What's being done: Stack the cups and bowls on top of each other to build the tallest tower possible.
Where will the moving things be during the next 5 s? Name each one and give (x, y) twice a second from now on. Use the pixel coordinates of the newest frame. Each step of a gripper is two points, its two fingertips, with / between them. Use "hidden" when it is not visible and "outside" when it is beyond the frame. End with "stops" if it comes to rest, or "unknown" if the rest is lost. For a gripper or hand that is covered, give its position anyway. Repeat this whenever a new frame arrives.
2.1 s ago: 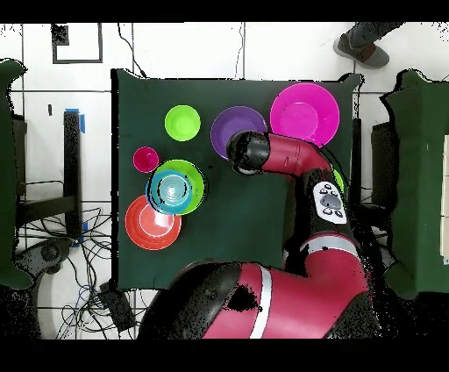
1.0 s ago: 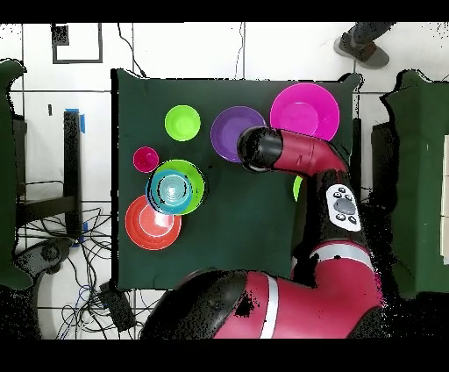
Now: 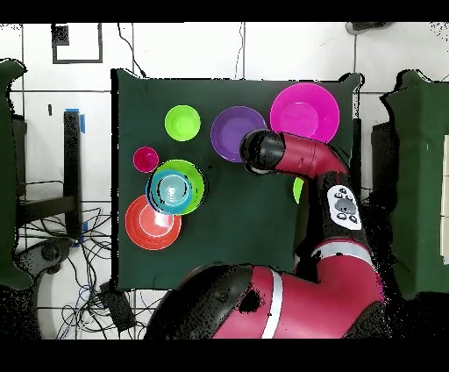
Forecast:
purple bowl: (239, 134) (242, 141) (245, 155) (241, 159) (240, 160) (238, 164) (238, 164) (238, 164) (237, 165) (232, 165) (228, 159)
gripper: (253, 150)/(266, 152) (253, 159)/(265, 161) (257, 163)/(261, 164) (261, 160)/(261, 160) (262, 154)/(265, 155) (261, 148)/(273, 150) (259, 147)/(272, 149) (255, 149)/(267, 153) (250, 153)/(262, 156) (248, 158)/(254, 160) (247, 160)/(249, 160)

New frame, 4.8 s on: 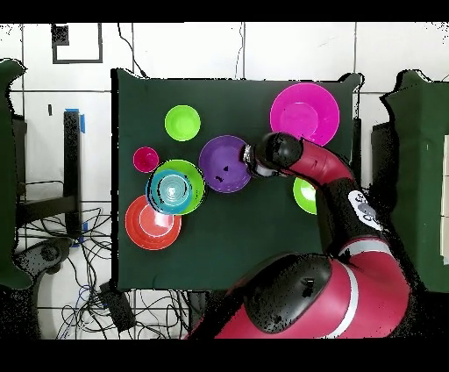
purple bowl: (227, 164) (230, 150) (244, 143) (250, 134) (243, 129) (227, 126) (196, 129) (170, 143) (166, 168) (166, 183) (171, 188)
gripper: (248, 160)/(250, 160) (248, 158)/(249, 158) (272, 149)/(272, 149) (284, 137)/(284, 137) (272, 137)/(272, 137) (255, 129)/(255, 129) (227, 125)/(227, 125) (205, 134)/(205, 134) (196, 156)/(196, 156) (196, 173)/(196, 173) (202, 178)/(202, 178)

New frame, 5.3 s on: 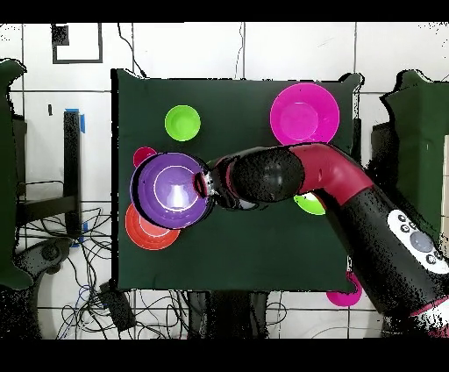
gripper: (201, 180)/(201, 180) (200, 180)/(200, 180) (200, 182)/(200, 182) (196, 181)/(196, 181) (197, 182)/(197, 182) (199, 183)/(199, 183) (198, 184)/(198, 184) (196, 182)/(196, 182) (197, 182)/(197, 182) (196, 183)/(199, 182) (190, 184)/(204, 179)

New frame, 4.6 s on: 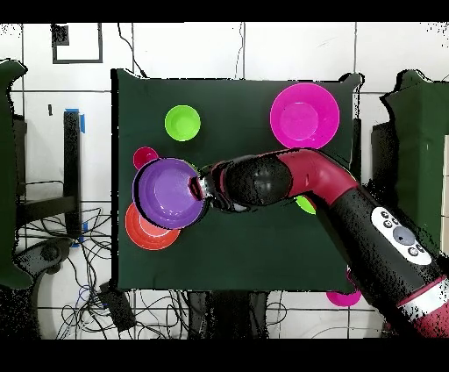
gripper: (197, 182)/(198, 182) (190, 184)/(204, 179) (190, 184)/(204, 179) (190, 182)/(204, 178) (190, 182)/(204, 178) (185, 179)/(199, 174) (182, 175)/(197, 171) (184, 174)/(199, 170) (195, 177)/(210, 172) (231, 158)/(248, 154) (253, 140)/(269, 137)

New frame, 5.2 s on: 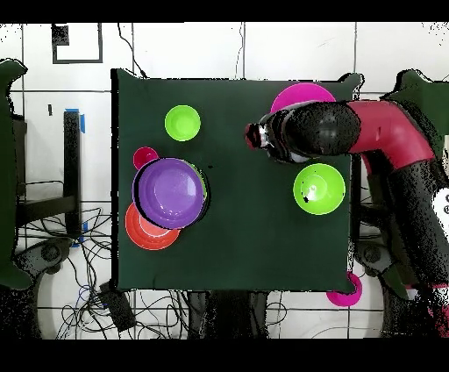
gripper: (252, 134)/(267, 131) (234, 127)/(249, 124) (212, 108)/(227, 104) (226, 92)/(242, 87) (225, 89)/(242, 85) (200, 95)/(217, 92) (185, 108)/(202, 106) (180, 115)/(197, 114) (173, 118)/(190, 117) (168, 119)/(184, 118) (168, 127)/(184, 127)

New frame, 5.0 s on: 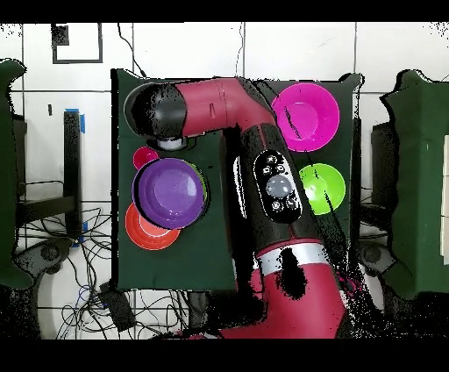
gripper: (168, 127)/(184, 127) (171, 131)/(187, 131) (168, 138)/(183, 137) (145, 142)/(160, 141) (120, 139)/(137, 138) (124, 143)/(140, 143) (132, 153)/(147, 154) (132, 158)/(146, 159) (130, 159)/(145, 159) (139, 156)/(153, 157) (142, 159)/(155, 160)

